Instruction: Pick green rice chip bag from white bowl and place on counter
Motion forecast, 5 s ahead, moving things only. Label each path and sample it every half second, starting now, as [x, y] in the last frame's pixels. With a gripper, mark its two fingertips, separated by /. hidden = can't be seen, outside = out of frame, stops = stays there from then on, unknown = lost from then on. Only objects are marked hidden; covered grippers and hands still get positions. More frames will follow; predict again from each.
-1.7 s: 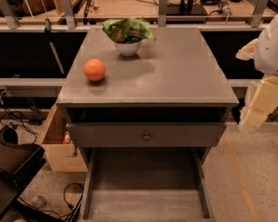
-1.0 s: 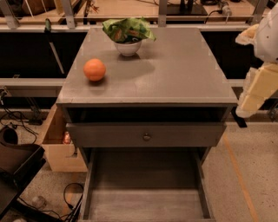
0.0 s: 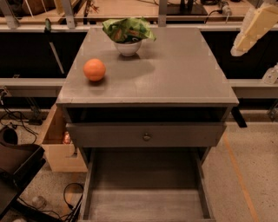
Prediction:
robot gripper: [235, 53]/[237, 0] [222, 46]/[223, 0] [191, 32]/[194, 0] [161, 20]/[166, 0] [149, 19]/[154, 0] [143, 29]/[148, 0] [137, 39]/[144, 0] [129, 42]/[138, 8] [124, 42]/[134, 13] [121, 39]/[130, 18] [122, 36]/[127, 22]

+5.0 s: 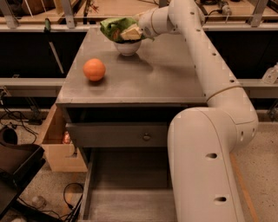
green rice chip bag: [126, 30] [125, 30] [118, 25] [109, 18] [107, 6] hidden hidden hidden hidden hidden [215, 23]
robot gripper: [122, 36]/[127, 22] [123, 34]/[126, 23] [117, 28]/[120, 18] [108, 20]/[111, 10] [106, 8]/[109, 0] outside outside outside outside outside [208, 26]/[210, 15]

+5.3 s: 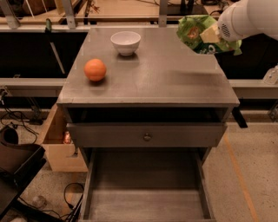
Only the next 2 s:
green rice chip bag: [208, 35] [200, 42] [195, 48] [197, 54] [199, 60]
robot gripper: [202, 37]/[204, 26] [195, 44]/[198, 35] [191, 49]/[194, 40] [191, 50]/[197, 39] [191, 50]/[200, 39]

